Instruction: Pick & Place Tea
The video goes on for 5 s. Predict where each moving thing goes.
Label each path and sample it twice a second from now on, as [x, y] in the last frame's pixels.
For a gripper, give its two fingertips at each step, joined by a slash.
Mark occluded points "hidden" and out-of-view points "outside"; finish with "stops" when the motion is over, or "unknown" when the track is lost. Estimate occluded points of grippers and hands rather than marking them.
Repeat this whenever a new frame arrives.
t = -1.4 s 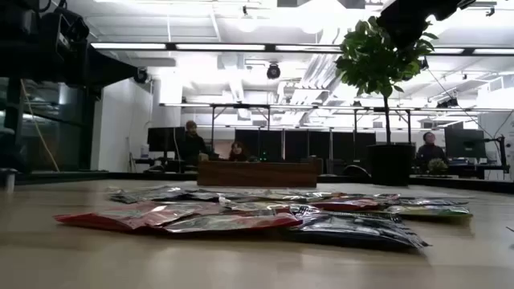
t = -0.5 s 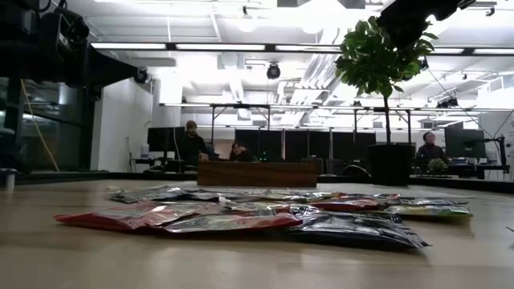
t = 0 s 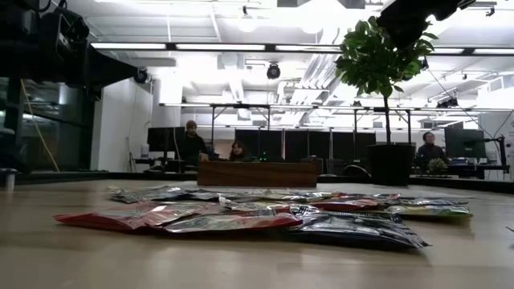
robot's left gripper: [137, 72]/[137, 72] [137, 72]/[137, 72] [138, 70]/[138, 70] [139, 74]/[139, 74] [139, 76]/[139, 76] [139, 75]/[139, 75] [140, 70]/[140, 70] [134, 69]/[134, 69] [127, 63]/[127, 63] stops
robot's right gripper: [379, 17]/[374, 22] [379, 16]/[375, 22] [379, 16]/[374, 22] [375, 22]/[370, 25] [366, 26]/[364, 30] [353, 27]/[355, 32] outside [358, 47]/[360, 52] [358, 116]/[362, 122] [367, 139]/[371, 146] [359, 161]/[363, 178]

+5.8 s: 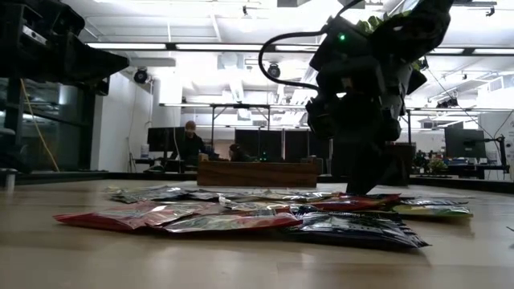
red tea packet: [347, 204] [353, 204] [356, 205] [348, 186] [336, 157] [309, 94] [275, 113] [256, 137] [260, 157] [256, 165] [256, 165]
robot's right gripper: [340, 185]/[352, 209] [348, 194]/[358, 211] [353, 205]/[355, 207] [348, 192]/[348, 192] [328, 127]/[328, 127] [304, 76]/[304, 76] [270, 99]/[270, 99] [253, 122]/[253, 122] [255, 140]/[255, 140] [257, 141]/[257, 141] [262, 127]/[263, 126]

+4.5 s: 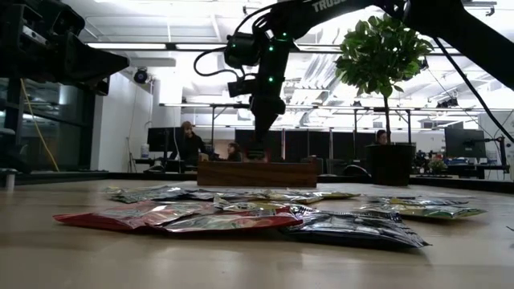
red tea packet: [138, 216] [138, 216] [138, 216] [138, 216] [138, 216] [135, 216] [133, 217] [134, 215] [136, 212] [139, 208] [160, 181]
robot's right gripper: [257, 141]/[257, 141] [262, 127]/[263, 126] [251, 95]/[251, 106] [216, 115]/[223, 145] [188, 126]/[198, 160] [166, 170]/[181, 203] [163, 190]/[181, 213] [174, 226]/[192, 233] [193, 240]/[199, 240] [197, 244]/[197, 244] [196, 172]/[196, 172]

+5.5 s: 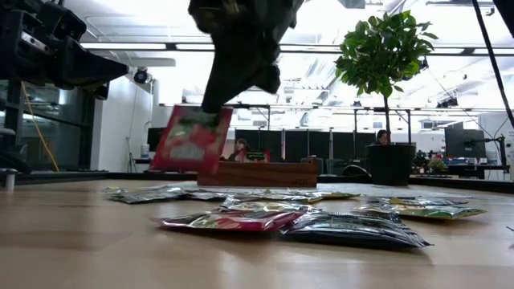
red tea packet: [192, 140] [239, 135] [257, 131] [256, 130] [256, 136] [256, 143] [257, 148] [260, 150] [262, 152] [258, 158] [257, 159]
robot's right gripper: [207, 107]/[207, 107] [243, 110]/[243, 110] [259, 110]/[259, 110] [257, 110]/[257, 110] [256, 131]/[256, 131] [262, 140]/[262, 140] [266, 130]/[266, 130] [271, 134]/[271, 134] [273, 140]/[273, 140] [272, 142]/[272, 141] [256, 117]/[258, 117]

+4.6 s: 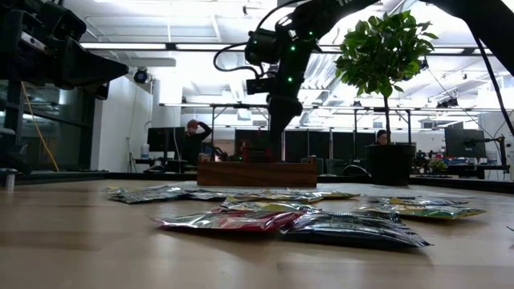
robot's right gripper: [271, 141]/[271, 140] [253, 114]/[254, 115] [252, 142]/[252, 142] [254, 158]/[254, 158] [260, 155]/[260, 155] [258, 139]/[258, 139] [250, 94]/[250, 94] [272, 63]/[272, 63] [218, 77]/[218, 77] [194, 159]/[194, 159] [190, 197]/[190, 197]

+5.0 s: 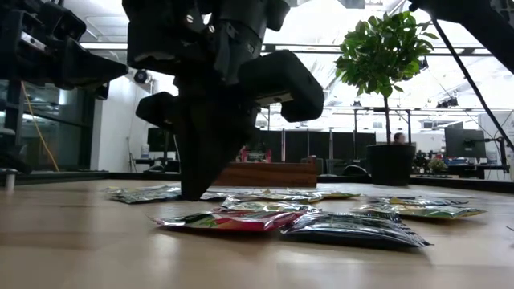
red tea packet: [230, 221] [230, 221] [228, 220] [219, 219] [207, 218] [198, 206] [190, 189] [191, 146] [202, 96] [235, 124] [255, 147]
robot's right gripper: [190, 197]/[190, 197] [195, 193]/[177, 193] [211, 213]/[167, 208] [212, 242]/[175, 235] [216, 264]/[190, 258] [213, 270]/[196, 266] [198, 263]/[198, 262] [172, 149]/[172, 149] [207, 86]/[207, 86] [245, 105]/[245, 105] [258, 138]/[258, 138]

